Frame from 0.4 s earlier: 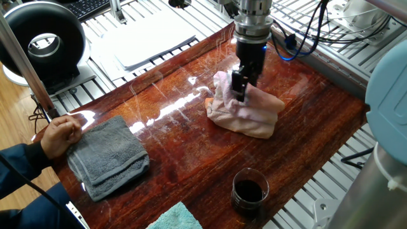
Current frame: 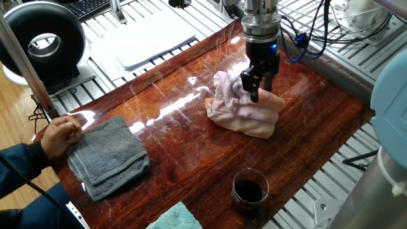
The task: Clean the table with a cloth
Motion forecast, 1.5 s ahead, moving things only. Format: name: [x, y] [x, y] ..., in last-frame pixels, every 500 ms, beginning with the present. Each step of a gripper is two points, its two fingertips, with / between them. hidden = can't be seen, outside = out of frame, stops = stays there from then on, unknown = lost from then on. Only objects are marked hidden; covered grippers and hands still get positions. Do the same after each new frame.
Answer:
gripper: [255, 100]/[267, 90] [263, 96]/[274, 89] [267, 91]/[273, 87] [271, 82]/[272, 82]

